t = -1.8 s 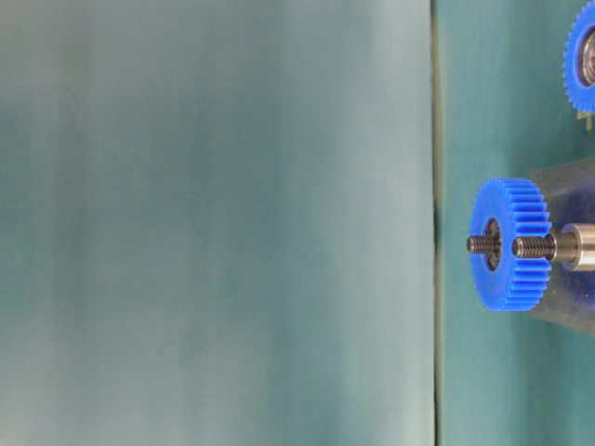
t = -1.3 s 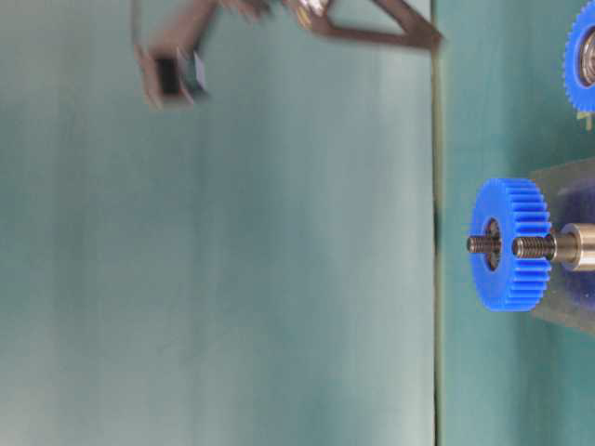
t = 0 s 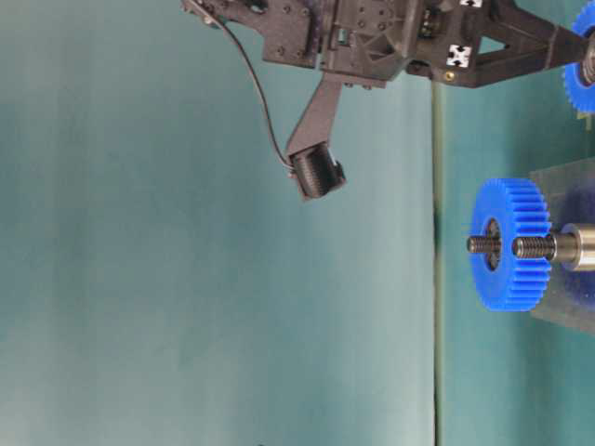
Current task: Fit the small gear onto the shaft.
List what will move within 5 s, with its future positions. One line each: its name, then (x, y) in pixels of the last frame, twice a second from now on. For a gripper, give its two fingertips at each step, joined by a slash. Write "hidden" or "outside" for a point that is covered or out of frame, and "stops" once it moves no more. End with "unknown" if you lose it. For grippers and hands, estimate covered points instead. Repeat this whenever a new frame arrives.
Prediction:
small blue gear: (589, 57) (568, 71) (546, 85) (524, 98) (499, 207) (517, 242) (524, 247) (526, 247) (536, 247) stops
robot's right gripper: (589, 61)/(542, 59) outside/(557, 63) (593, 67)/(574, 66) (516, 103)/(503, 100) (464, 233)/(455, 223) (489, 256)/(476, 245) (497, 260)/(484, 248) (496, 261)/(483, 249) (491, 249)/(470, 230) (479, 269)/(479, 269) (492, 241)/(492, 241)

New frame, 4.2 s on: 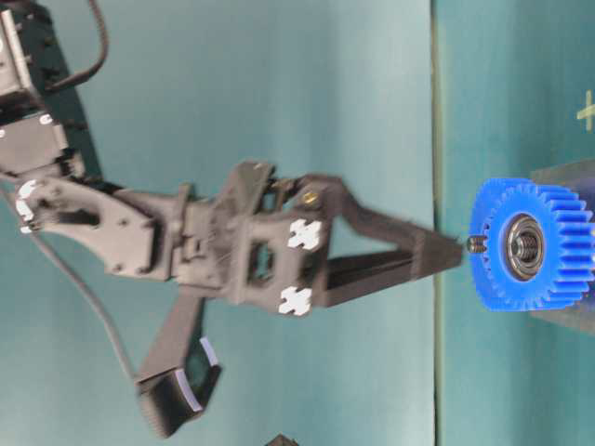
robot's right gripper: (451, 269)/(444, 259) (485, 272)/(485, 272) (505, 206)/(505, 206) (474, 242)/(474, 242) (490, 260)/(490, 260) (494, 191)/(494, 191) (490, 259)/(490, 259) (516, 186)/(516, 186) (466, 226)/(466, 226) (505, 245)/(505, 245) (516, 152)/(516, 152)

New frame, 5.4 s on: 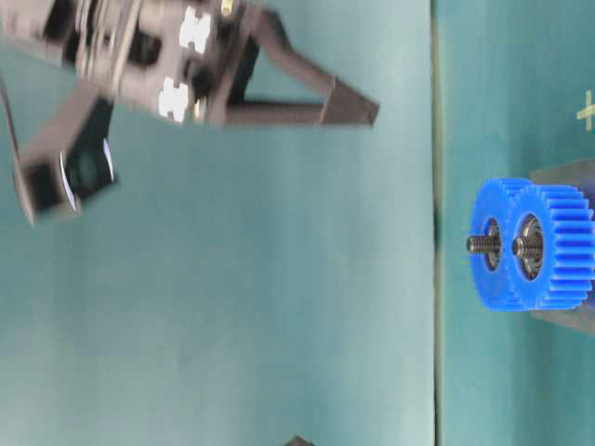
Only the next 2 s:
robot's right gripper: (370, 121)/(370, 121) (370, 94)/(370, 94) (379, 92)/(379, 92) (381, 102)/(381, 102) (389, 103)/(389, 103)

